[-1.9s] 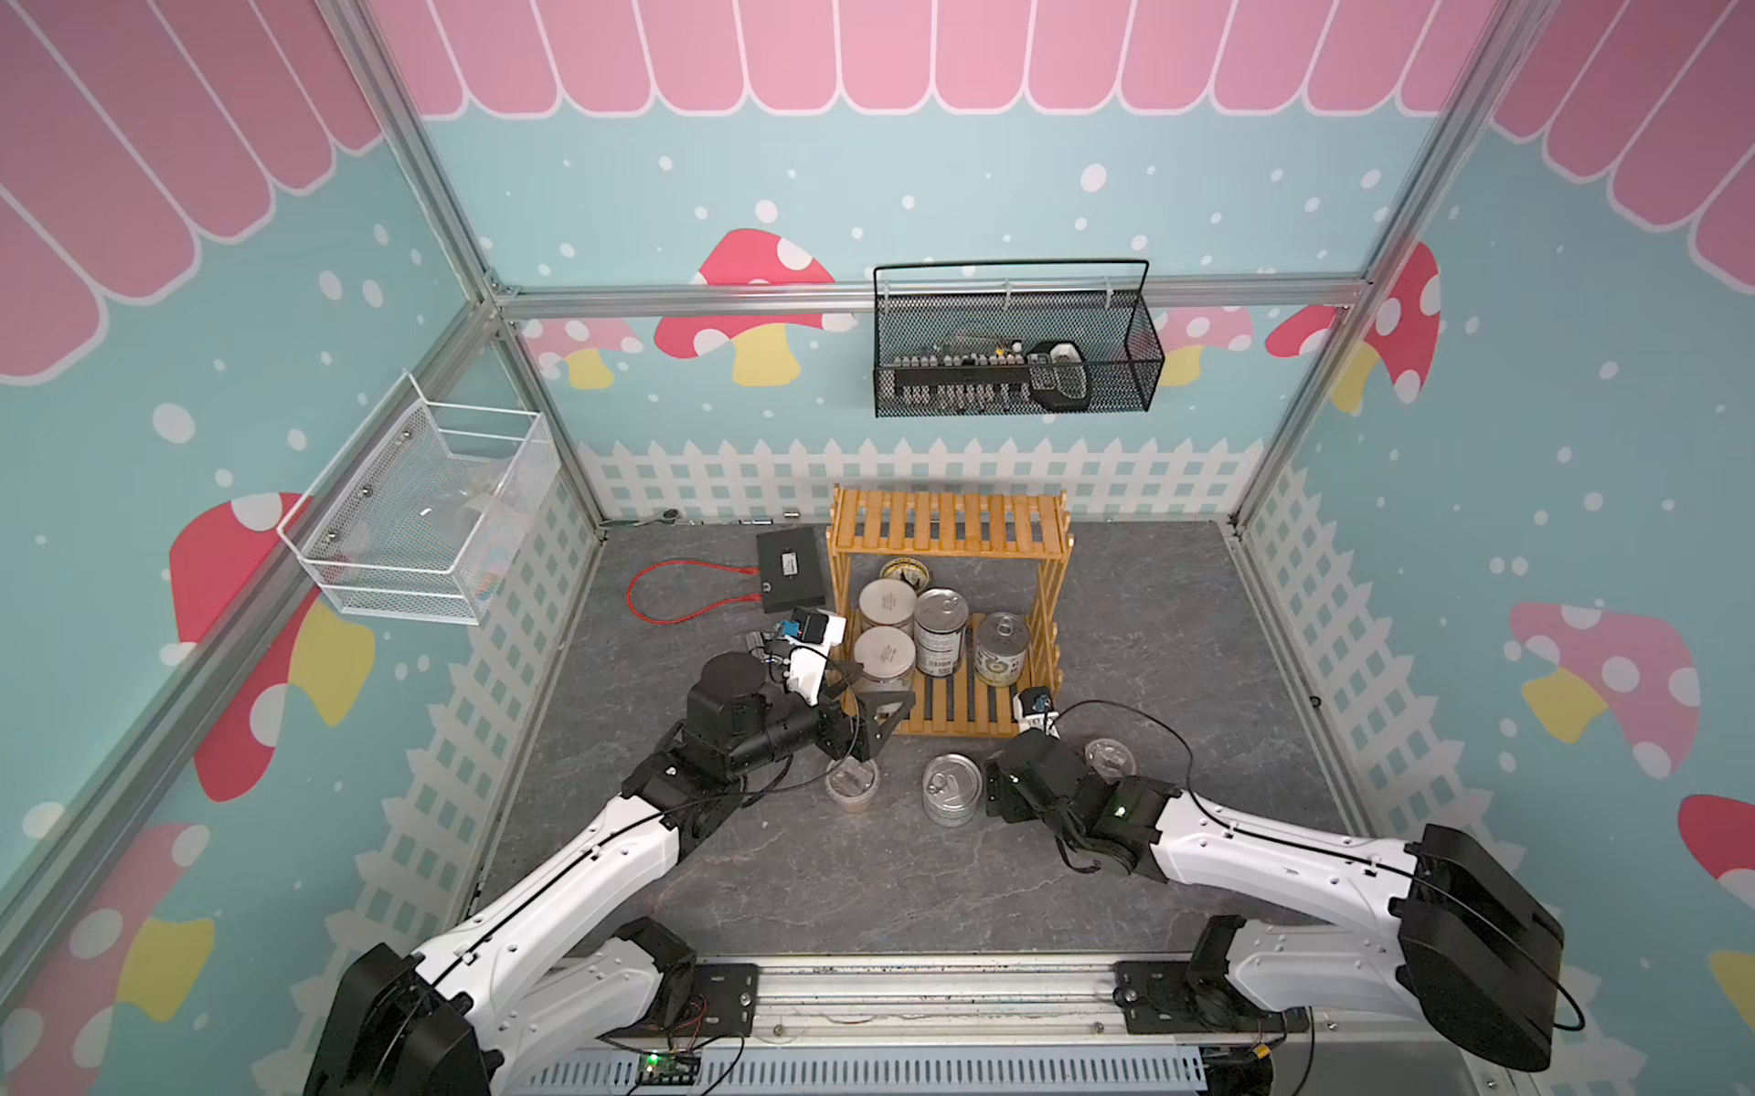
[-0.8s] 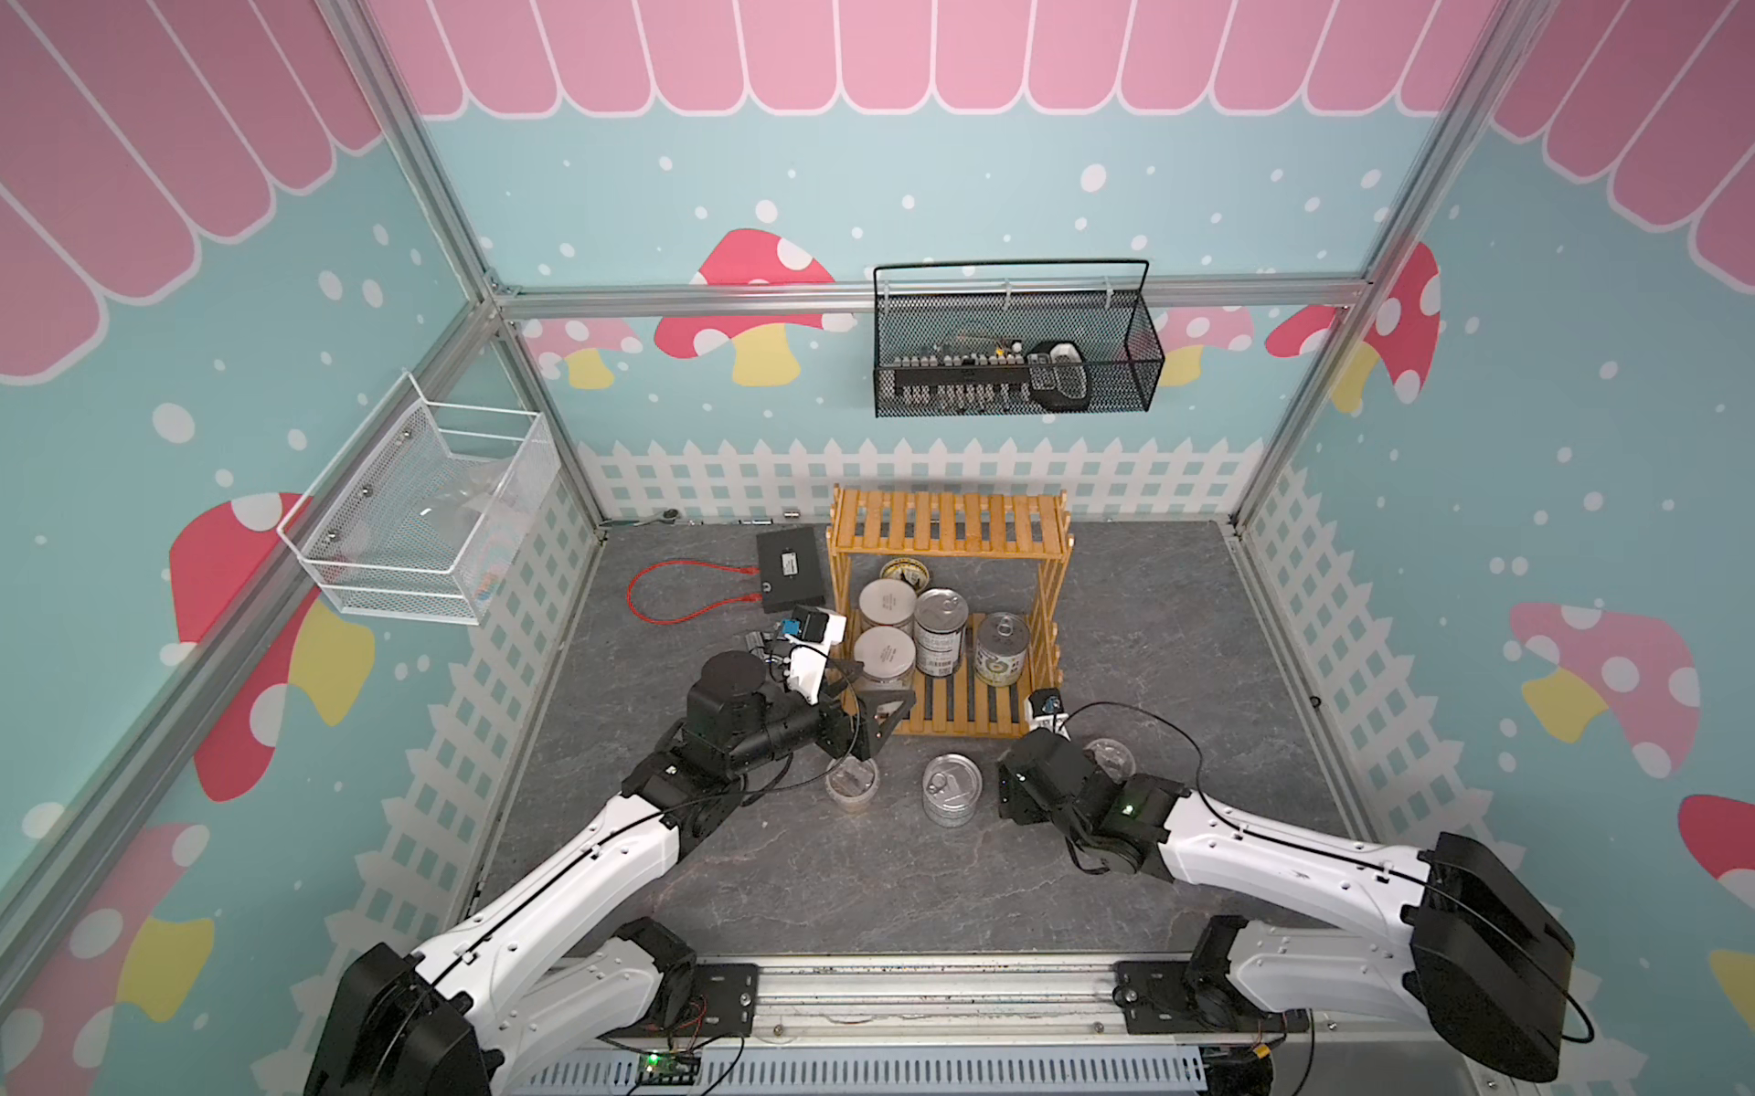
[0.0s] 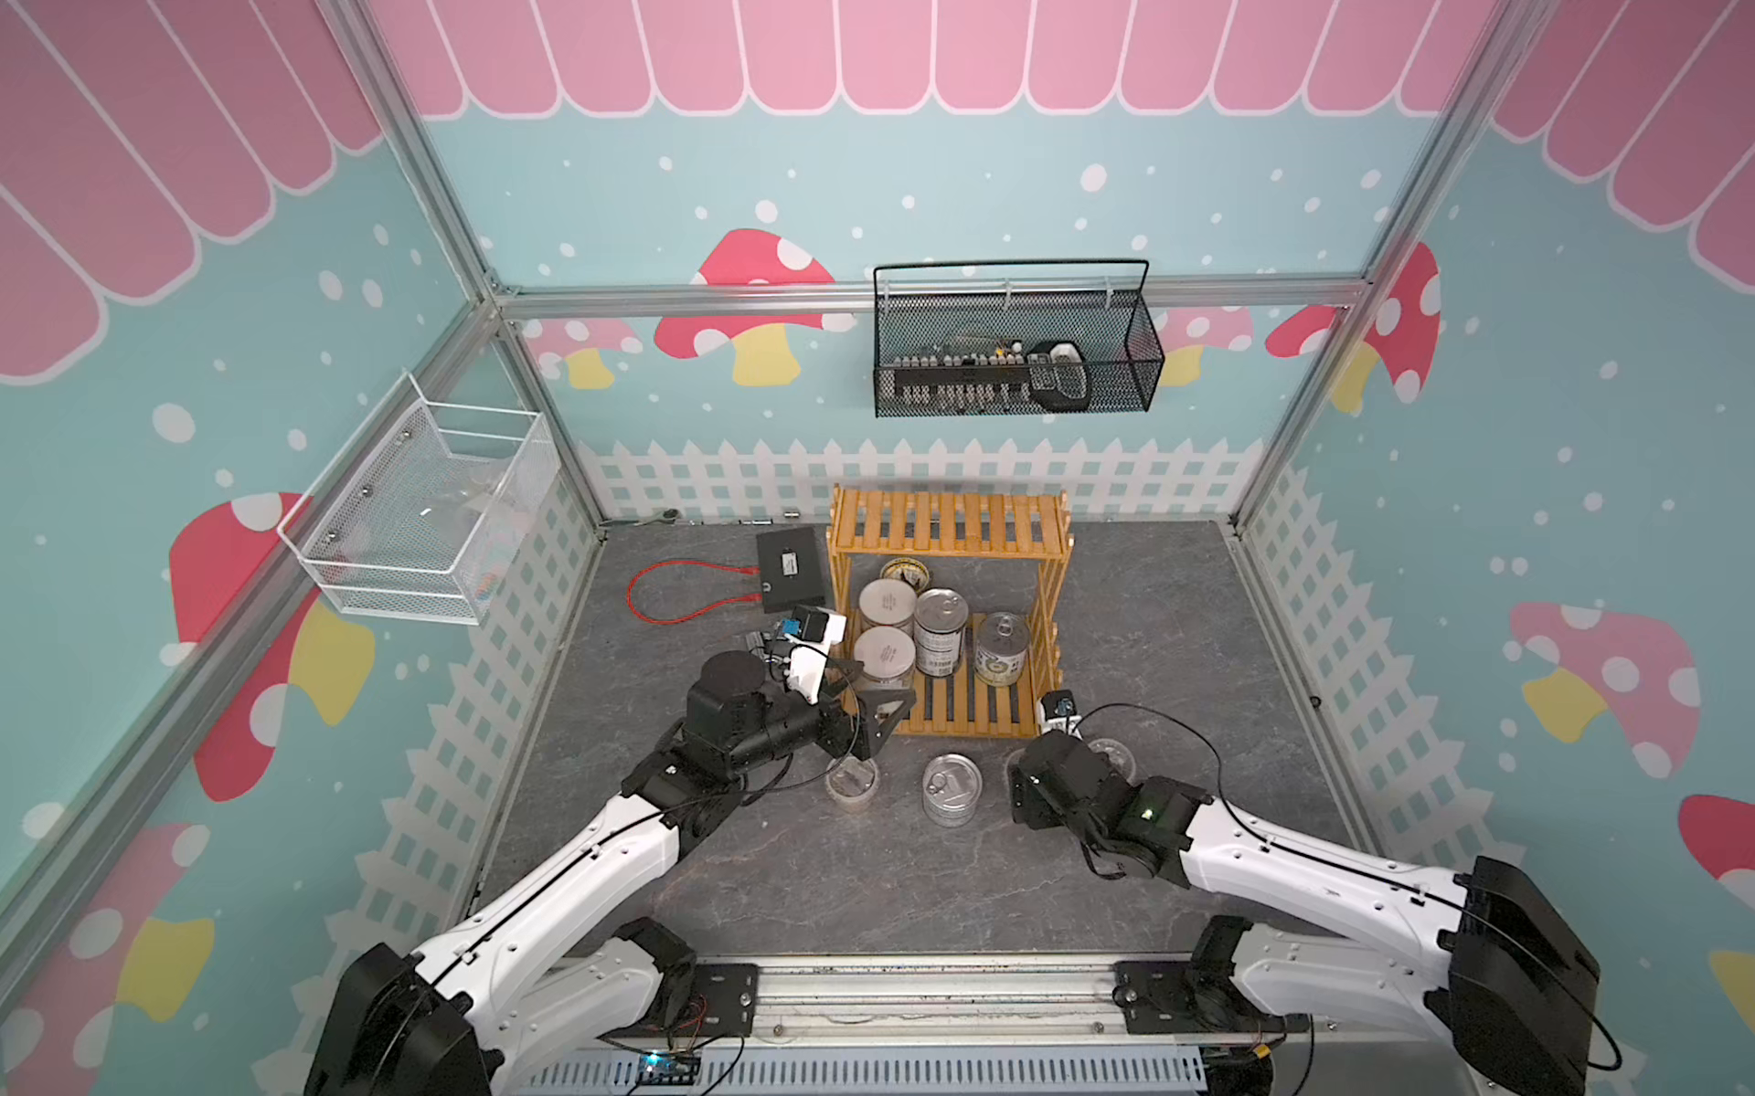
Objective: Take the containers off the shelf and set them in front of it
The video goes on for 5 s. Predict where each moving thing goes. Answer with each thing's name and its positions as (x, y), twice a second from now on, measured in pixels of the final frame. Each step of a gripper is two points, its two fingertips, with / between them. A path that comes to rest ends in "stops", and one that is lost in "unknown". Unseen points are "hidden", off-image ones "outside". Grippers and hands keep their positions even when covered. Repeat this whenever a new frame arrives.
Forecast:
white-lidded can: (883, 669) (883, 669) (883, 669) (883, 669) (882, 667) (888, 665) (890, 712) (867, 836) (849, 861) stops
robot's left gripper: (864, 668)/(913, 697) (856, 663)/(908, 691) (830, 654)/(886, 676) (824, 650)/(880, 671) (825, 651)/(881, 672) (826, 652)/(881, 673) (825, 652)/(880, 673) (829, 643)/(884, 661) stops
robot's right gripper: (1012, 775)/(1068, 767) (967, 716)/(1026, 700) (884, 696)/(944, 662) (861, 671)/(917, 639) (851, 664)/(906, 634) (856, 662)/(904, 634) (890, 695)/(935, 650) (848, 861)/(867, 784) (833, 891)/(849, 820) (826, 891)/(847, 815) (883, 757)/(928, 698)

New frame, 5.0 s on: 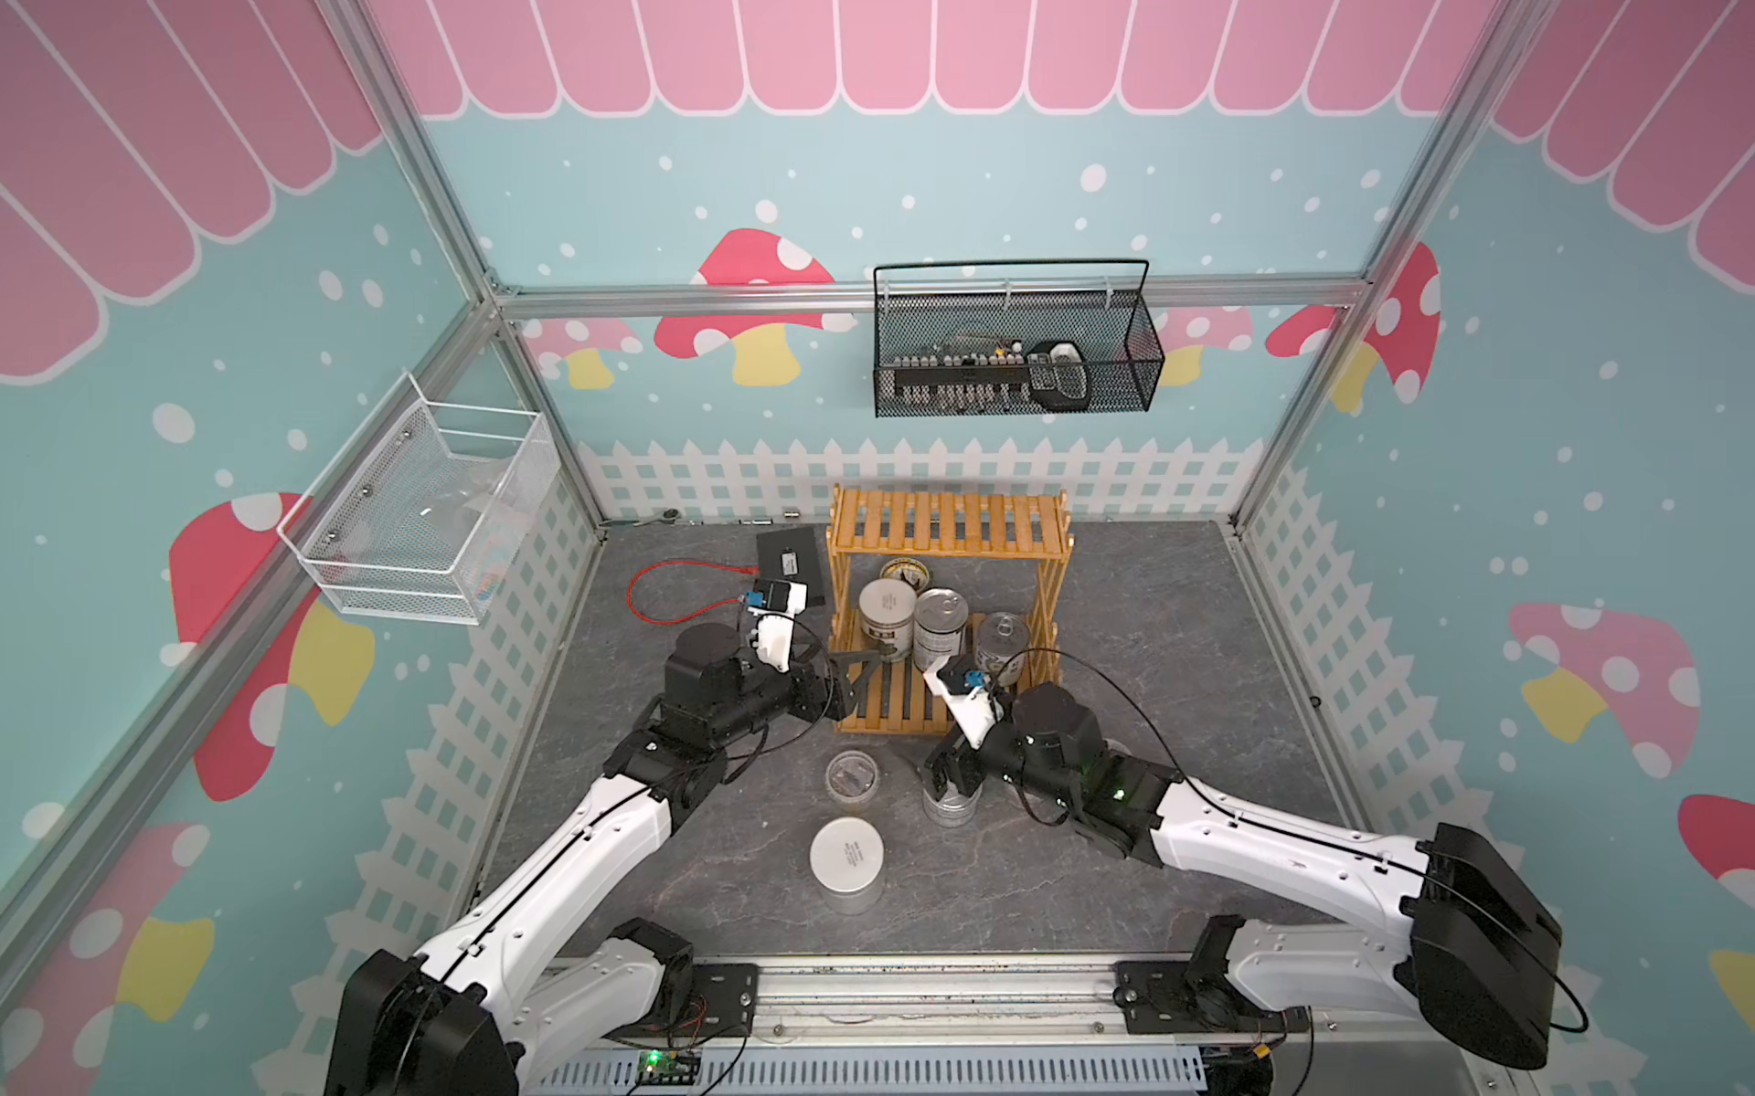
tall silver pull-tab can: (941, 630) (941, 630) (939, 630) (937, 631) (934, 641) (921, 679) (921, 749) (950, 828) (956, 860) stops
robot's right gripper: (890, 745)/(937, 690) (908, 663)/(971, 634) (914, 633)/(976, 612) (917, 627)/(963, 611) (917, 631)/(960, 612) (911, 673)/(947, 639) (917, 781)/(940, 727) (950, 852)/(967, 795) (954, 874)/(973, 822) (945, 886)/(968, 822) (939, 862)/(968, 788)

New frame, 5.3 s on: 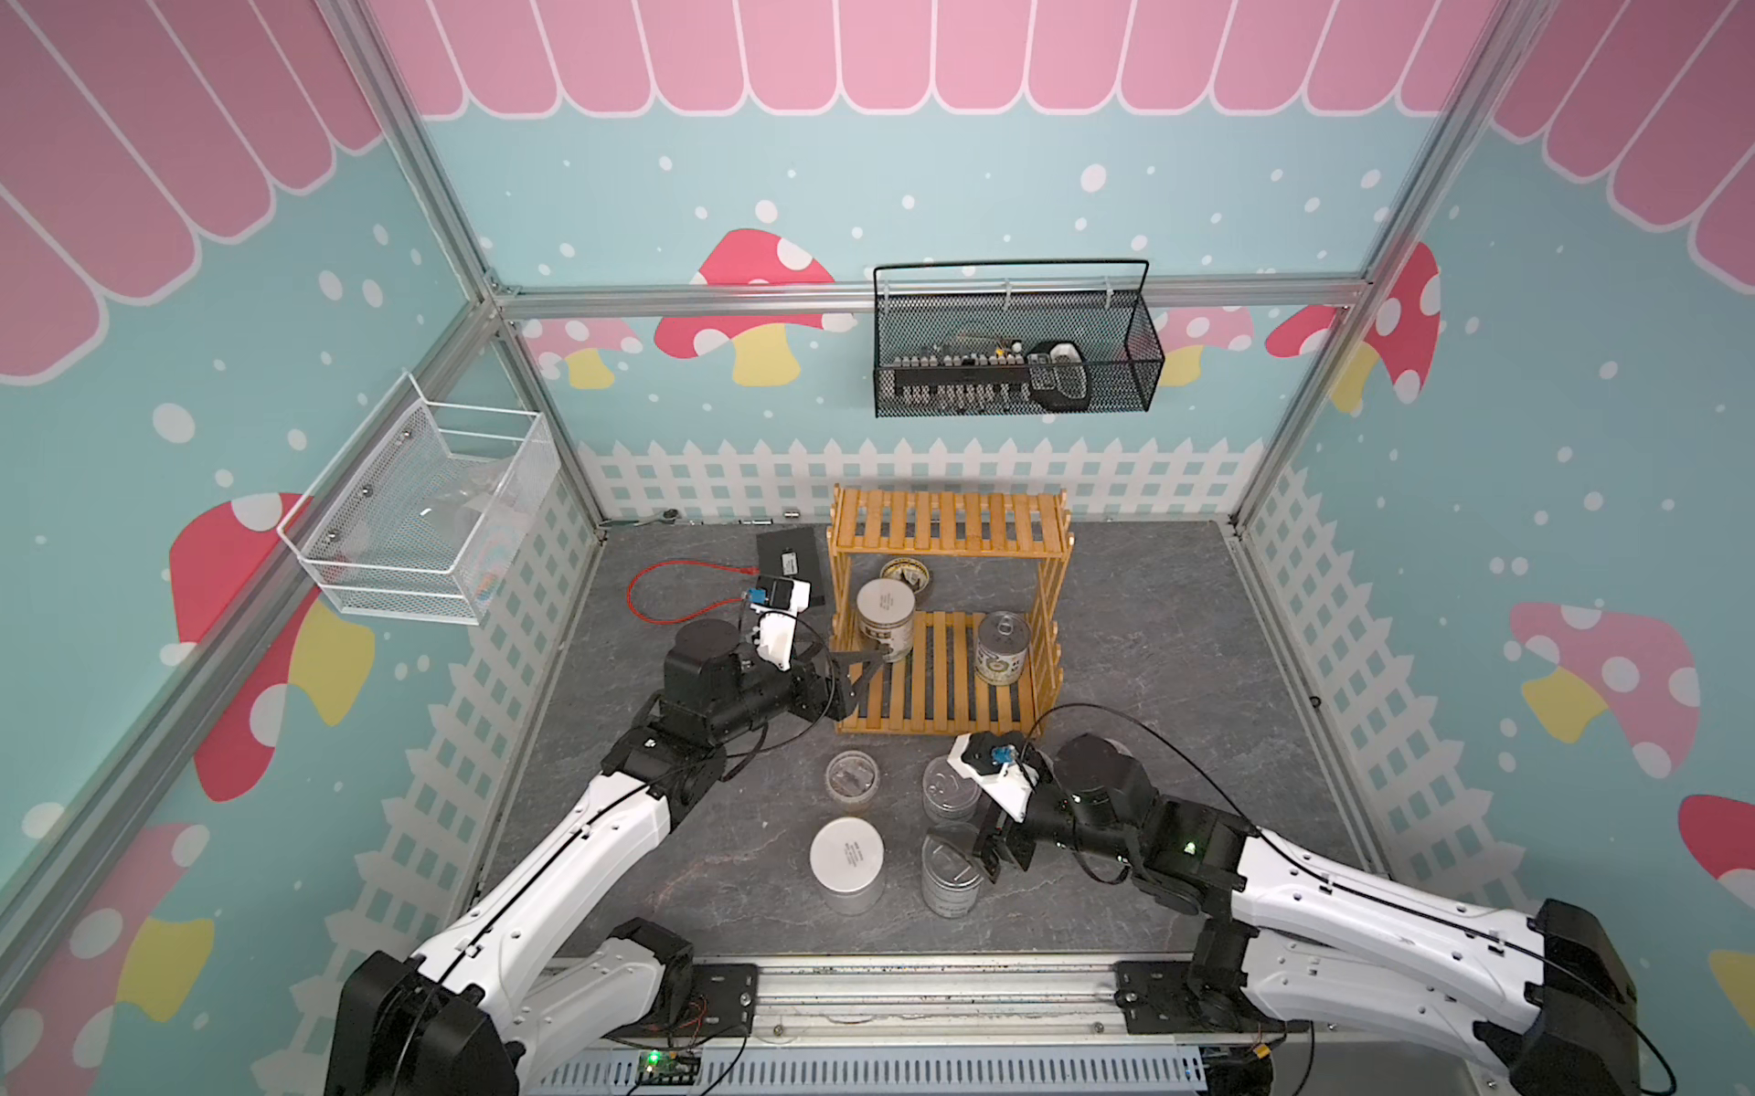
white-lidded can: (886, 619) (886, 619) (886, 619) (886, 619) (884, 619) (885, 626) (897, 655) (930, 693) (974, 737) (1024, 792) (1037, 833)
robot's right gripper: (930, 832)/(964, 757) (912, 728)/(959, 674) (878, 660)/(927, 619) (873, 637)/(922, 601) (862, 622)/(909, 587) (859, 616)/(897, 584) (874, 651)/(909, 612) (898, 681)/(931, 628) (958, 750)/(998, 694) (1003, 788)/(1049, 744) (1010, 832)/(1060, 799)

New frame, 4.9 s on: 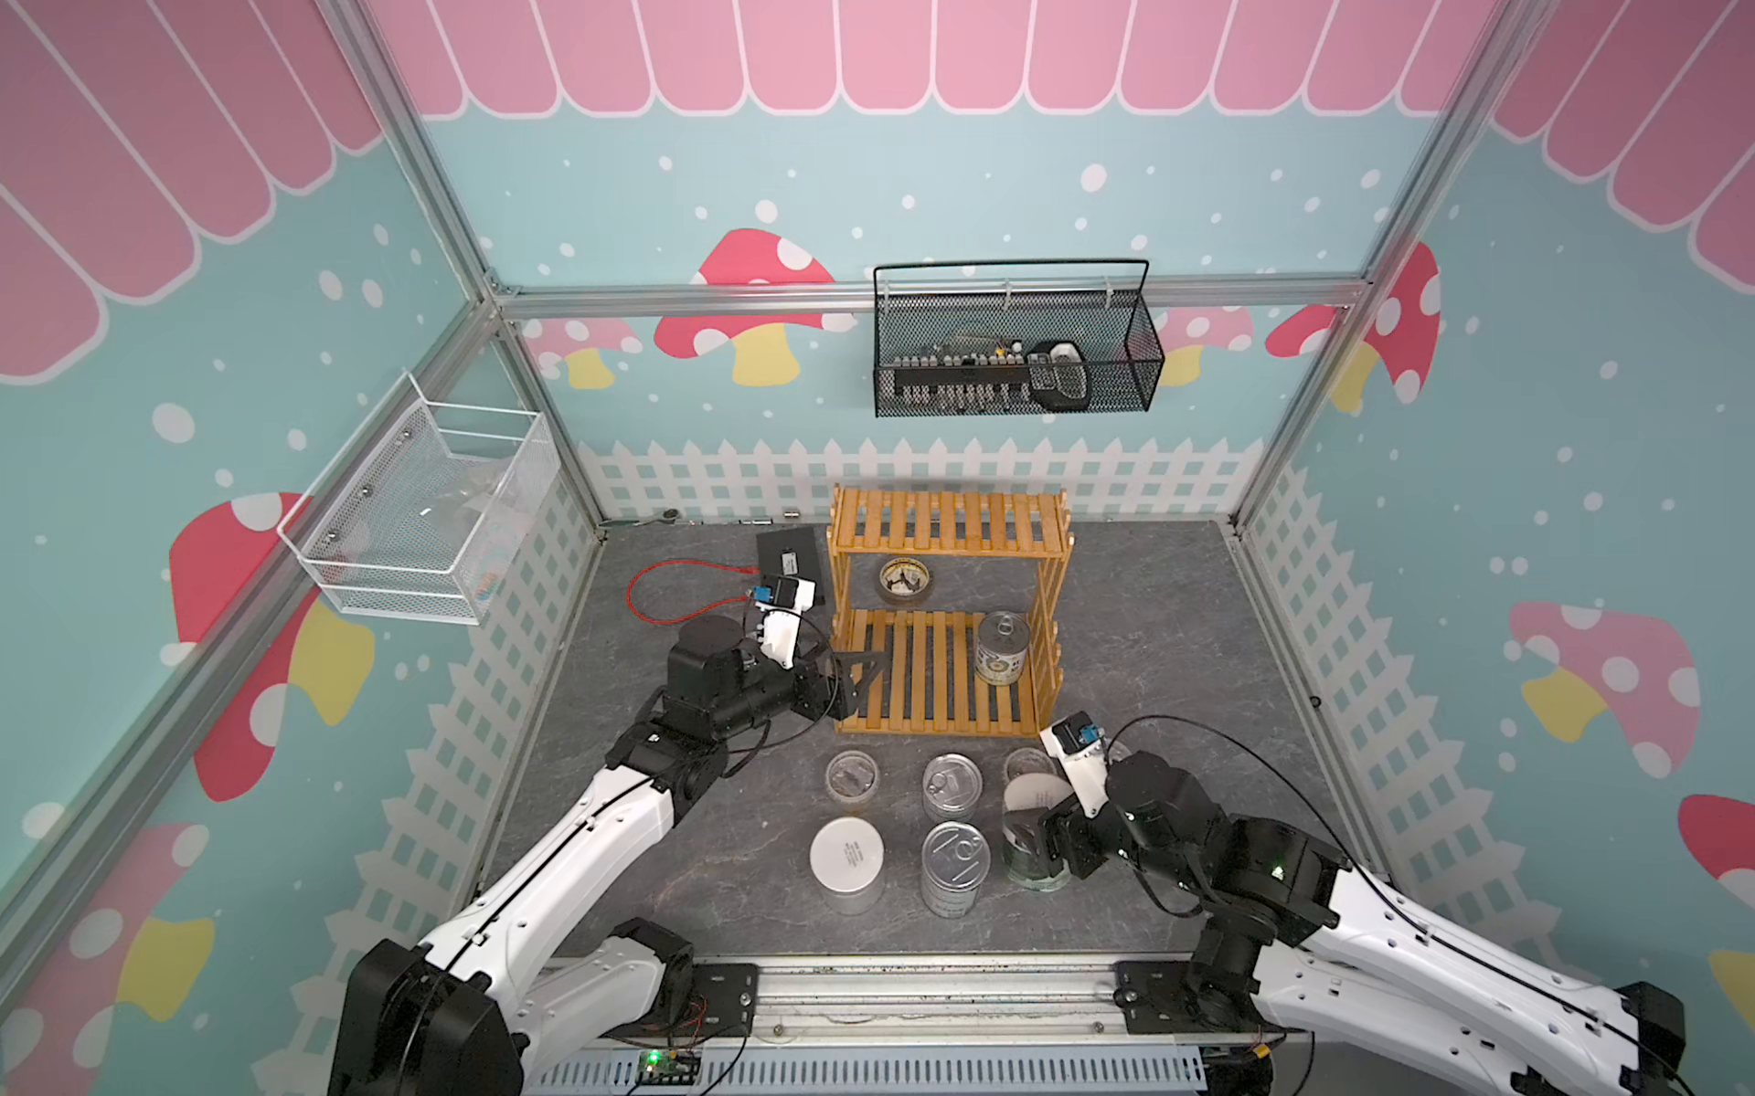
white-lidded can: (1037, 830) (1038, 842) (1041, 854) stops
robot's left gripper: (830, 640)/(883, 659) (857, 653)/(905, 679) (871, 656)/(918, 684) (874, 657)/(920, 686) (875, 656)/(922, 685) (876, 655)/(923, 685) (877, 655)/(923, 685) (877, 655)/(924, 686) (879, 656)/(925, 686) (909, 665)/(953, 700) (934, 672)/(977, 711)
robot's right gripper: (1010, 815)/(1059, 781) (1014, 841)/(1068, 814) (1011, 833)/(1067, 807) (1012, 837)/(1072, 809) (1010, 842)/(1064, 817) (1022, 847)/(1081, 826) (999, 837)/(1065, 808) (1001, 845)/(1064, 815) stops

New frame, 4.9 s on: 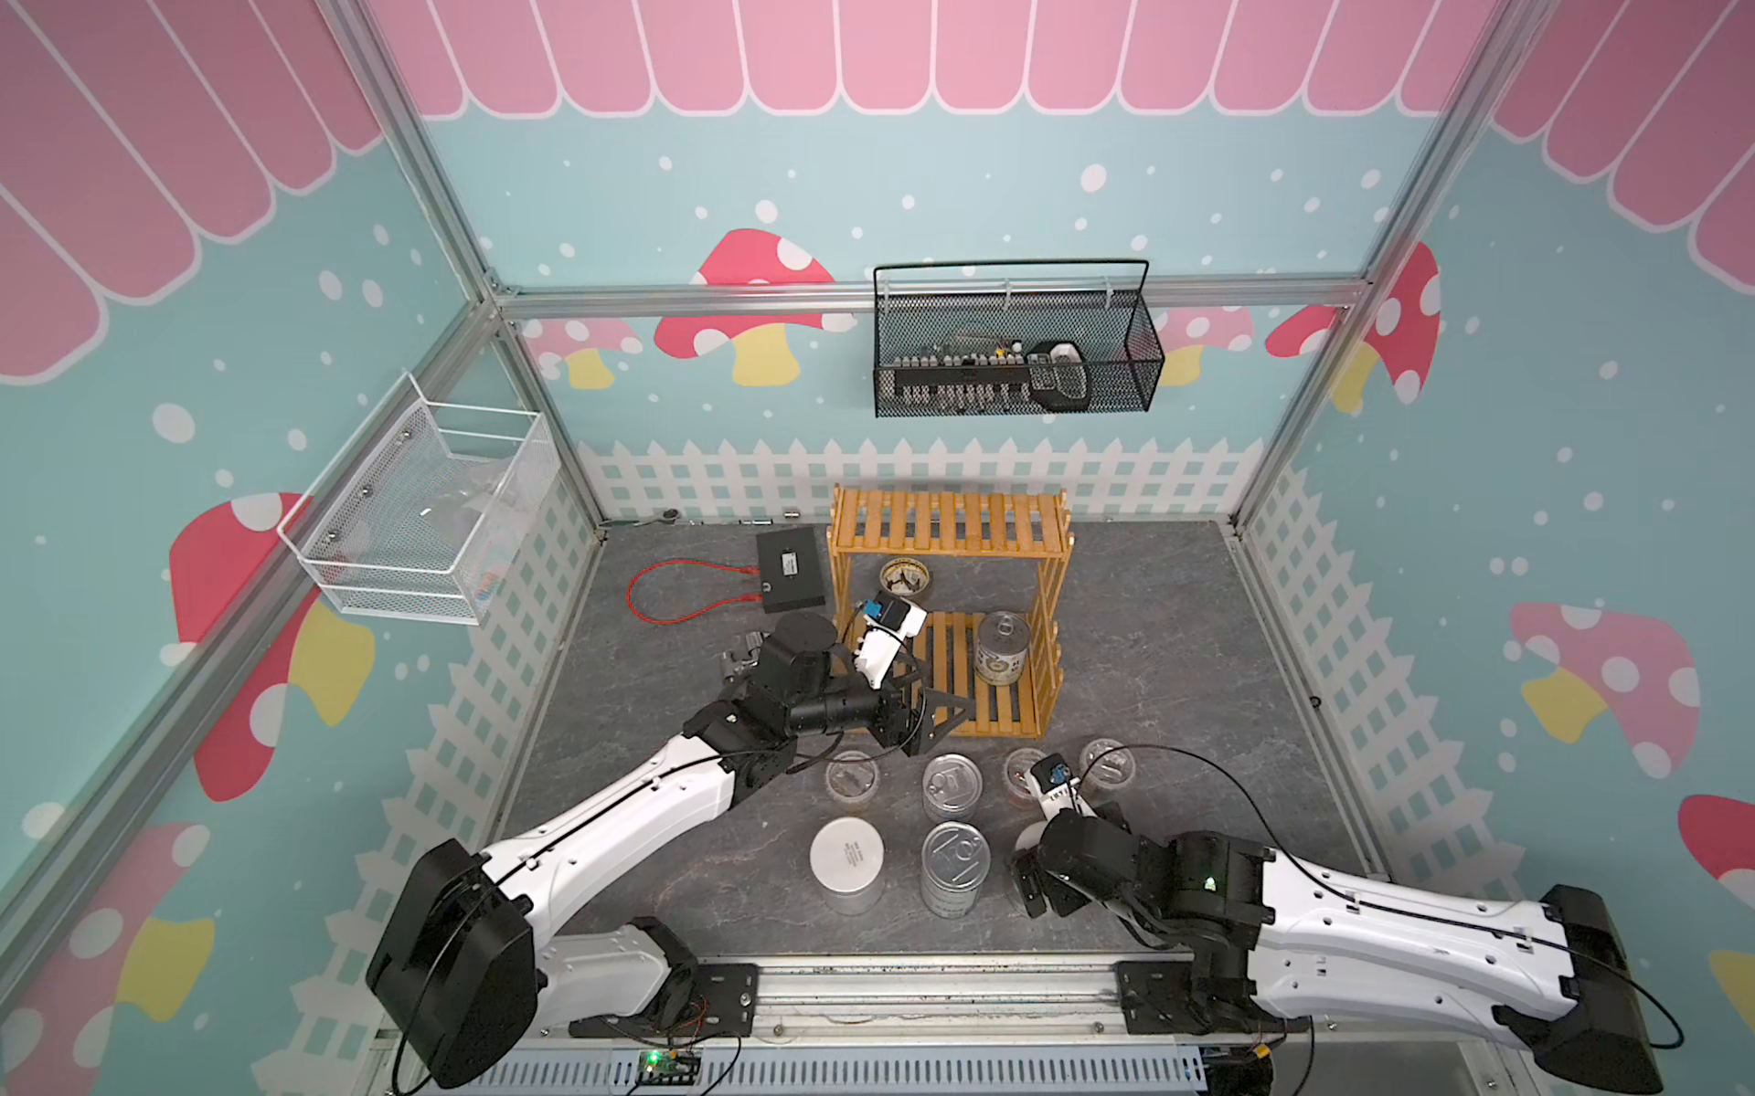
tall clear jar: (1001, 644) (1001, 644) (1001, 644) (1002, 644) (1006, 644) (1006, 644) (1003, 645) (1001, 647) (982, 669) (1047, 725) (1103, 777)
robot's left gripper: (930, 669)/(973, 708) (978, 674)/(1025, 717) (984, 652)/(1035, 691) (987, 625)/(1036, 662) (990, 617)/(1035, 655) (983, 611)/(1032, 652) (971, 629)/(1020, 668) (983, 628)/(1019, 657) (966, 638)/(1004, 669) (971, 666)/(1011, 708) (1095, 736)/(1128, 796)
robot's right gripper: (1008, 859)/(1074, 824) (1019, 800)/(1090, 770) (1057, 731)/(1132, 713) (1073, 696)/(1145, 685) (1070, 688)/(1139, 674) (1068, 685)/(1137, 670) (1067, 682)/(1135, 667) (1068, 681)/(1137, 666) (1070, 675)/(1138, 661) (1073, 666)/(1140, 653) (1103, 646)/(1172, 640)

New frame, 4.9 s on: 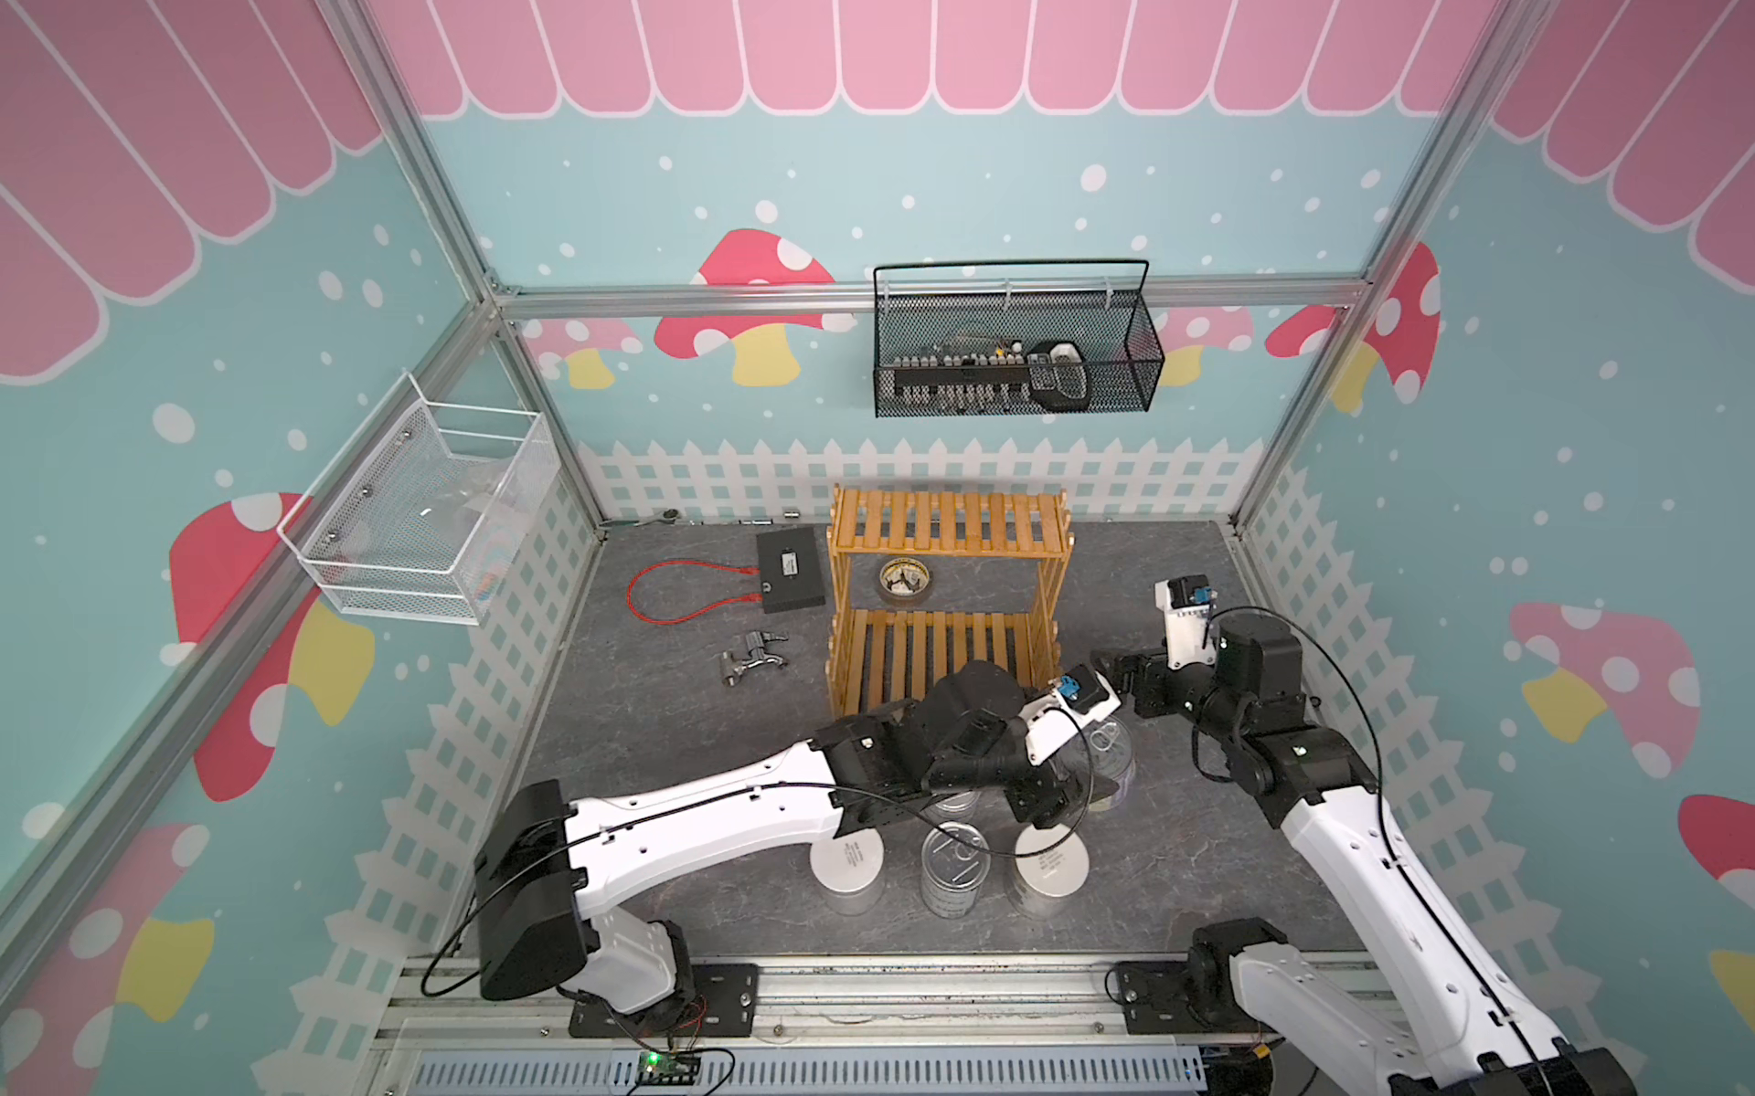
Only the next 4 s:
tall clear jar: (1100, 770) (1116, 805) (1132, 841) (1135, 858) stops
robot's left gripper: (1077, 725)/(1111, 785) (1153, 802)/(1178, 865) (1132, 826)/(1154, 886) (1129, 817)/(1157, 892) (1076, 763)/(1114, 842) (782, 651)/(845, 666) (701, 669)/(767, 655) (667, 648)/(734, 637) (686, 666)/(754, 663)
robot's right gripper: (1094, 653)/(1162, 645) (1120, 639)/(1190, 636) (1122, 639)/(1191, 634) (1121, 638)/(1190, 633) (1127, 632)/(1195, 630) (1136, 655)/(1204, 663) (1140, 654)/(1208, 664) (1143, 652)/(1212, 659) (1127, 659)/(1195, 655)

